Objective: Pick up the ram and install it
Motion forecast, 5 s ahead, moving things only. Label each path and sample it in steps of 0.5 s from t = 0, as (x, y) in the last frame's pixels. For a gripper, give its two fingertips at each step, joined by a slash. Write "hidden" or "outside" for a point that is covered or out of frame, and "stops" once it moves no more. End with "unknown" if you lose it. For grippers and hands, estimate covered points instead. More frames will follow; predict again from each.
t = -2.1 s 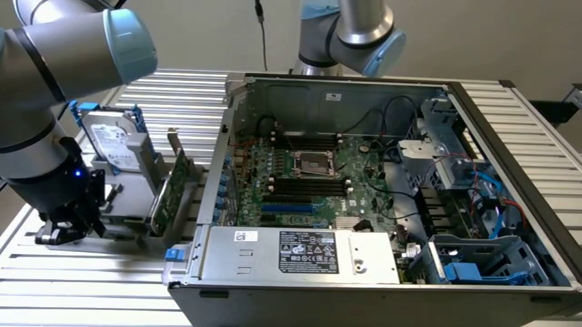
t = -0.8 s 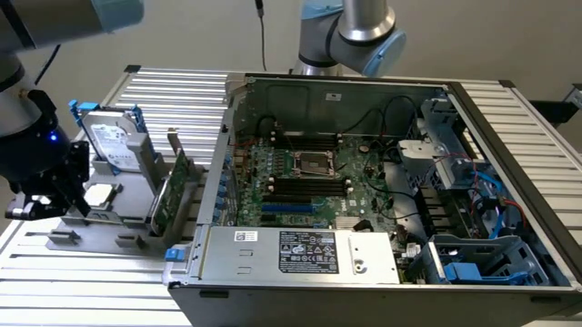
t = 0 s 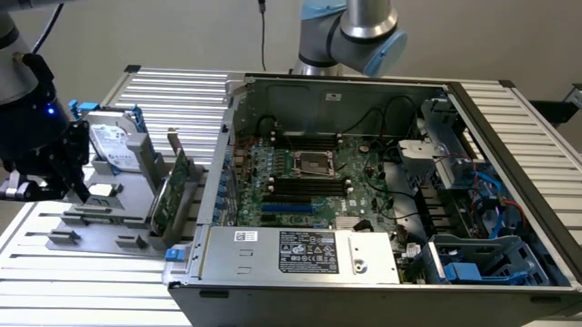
green RAM stick: (77, 200) (82, 189) (89, 179) (99, 167) (109, 154) (119, 143) (134, 137) (153, 134) (175, 133) (197, 132) (217, 130)
gripper: (77, 200)/(75, 202) (83, 190)/(81, 192) (92, 179)/(91, 182) (102, 167)/(101, 170) (112, 155)/(111, 157) (122, 144)/(120, 146) (139, 137)/(138, 140) (159, 135)/(158, 138) (181, 135)/(180, 137) (202, 133)/(202, 135) (223, 132)/(223, 134)

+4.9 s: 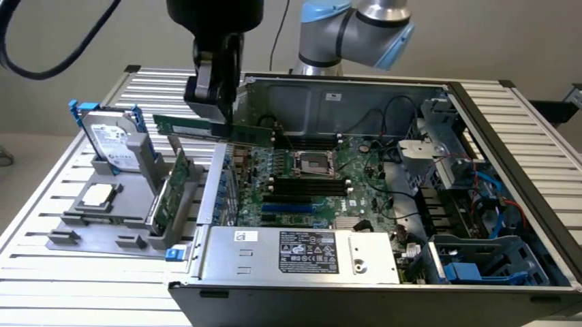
green RAM stick: (214, 131) (232, 128) (248, 125) (262, 122) (276, 118) (289, 116) (298, 113) (303, 112) (306, 111) (309, 112) (311, 116)
gripper: (219, 132)/(219, 134) (238, 130)/(238, 132) (255, 126)/(254, 128) (269, 122)/(269, 124) (282, 119)/(282, 121) (294, 116)/(293, 118) (303, 113)/(303, 115) (308, 112)/(308, 113) (311, 111)/(311, 113) (314, 111)/(314, 113) (316, 115)/(316, 117)

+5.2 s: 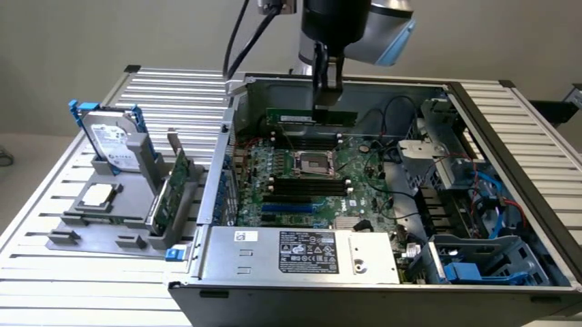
green RAM stick: (312, 117) (316, 122) (324, 125) (329, 125) (330, 127) (328, 129) (327, 130) (326, 130) (325, 132) (323, 135) (321, 137)
gripper: (316, 117)/(316, 119) (320, 121)/(320, 123) (328, 124)/(329, 126) (335, 124)/(336, 126) (335, 126)/(335, 127) (333, 129)/(333, 130) (330, 131)/(330, 132) (329, 131)/(330, 133) (329, 131)/(330, 133) (329, 131)/(330, 133) (324, 134)/(325, 135)

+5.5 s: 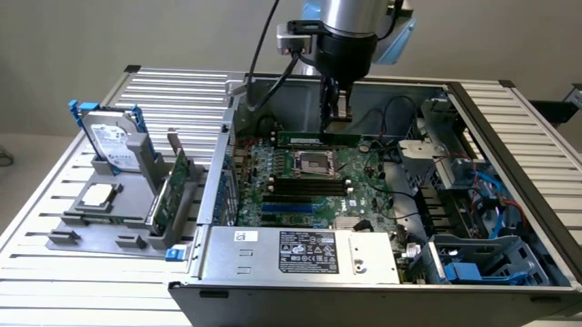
green RAM stick: (319, 140) (316, 145) (314, 149) (313, 153) (312, 157) (311, 161) (311, 164) (311, 168) (310, 172) (310, 176) (311, 179)
gripper: (323, 140)/(323, 141) (321, 145)/(322, 147) (319, 149)/(319, 151) (317, 153)/(317, 155) (316, 157)/(316, 159) (315, 161)/(316, 162) (315, 164)/(315, 166) (314, 168)/(315, 169) (314, 171)/(314, 173) (314, 177)/(314, 178) (315, 178)/(315, 180)

